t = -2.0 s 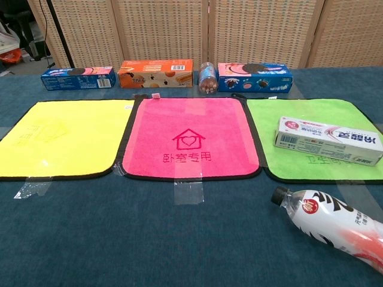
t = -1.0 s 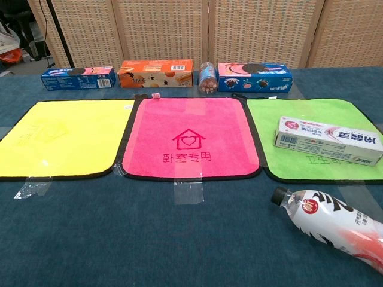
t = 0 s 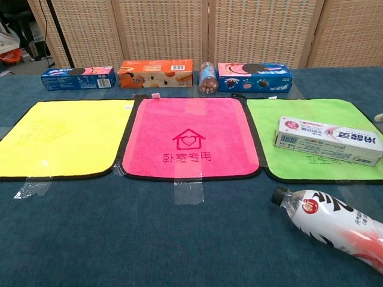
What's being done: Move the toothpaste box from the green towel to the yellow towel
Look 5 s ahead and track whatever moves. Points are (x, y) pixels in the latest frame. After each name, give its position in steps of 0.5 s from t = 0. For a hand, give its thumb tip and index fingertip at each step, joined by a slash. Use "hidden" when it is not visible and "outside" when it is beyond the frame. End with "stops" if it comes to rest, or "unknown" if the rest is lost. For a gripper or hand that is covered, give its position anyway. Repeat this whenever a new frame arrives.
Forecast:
white toothpaste box: (329, 141) (329, 141) (296, 137) (248, 131) (212, 127) (197, 124) stops
left robot hand: outside outside outside outside outside outside outside (93, 77)/(139, 19) (181, 95)/(208, 80) (240, 100)/(249, 120) (259, 121)/(275, 130)
right robot hand: (382, 121)/(375, 118) (382, 130)/(378, 127) (378, 128)/(337, 124) (316, 128)/(286, 124) (271, 119)/(250, 115) (249, 102)/(240, 94) (382, 48)/(375, 36) outside outside outside outside

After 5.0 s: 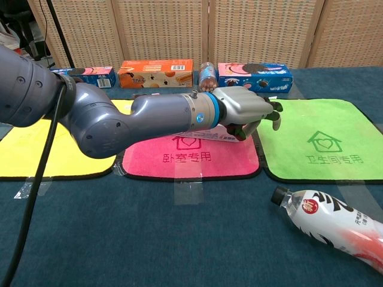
white toothpaste box: (197, 124) (197, 123) (178, 120) (146, 115) (125, 111) (113, 110) (109, 109) (109, 109) (107, 110) (98, 112) (93, 115)
left robot hand: (259, 121)/(275, 130) (247, 126)/(256, 141) (214, 121)/(223, 136) (169, 113)/(182, 129) (121, 105)/(141, 120) (82, 95)/(109, 110) (69, 56)/(103, 57) (123, 72)/(141, 63) (135, 81)/(152, 90) (113, 91)/(127, 108) (84, 93)/(105, 108)

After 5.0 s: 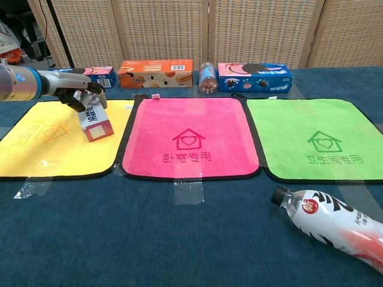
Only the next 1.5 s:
white toothpaste box: (93, 115) (76, 123) (67, 126) (64, 127)
left robot hand: (84, 93)/(105, 108) (71, 103)/(92, 120) (57, 93)/(78, 102) outside

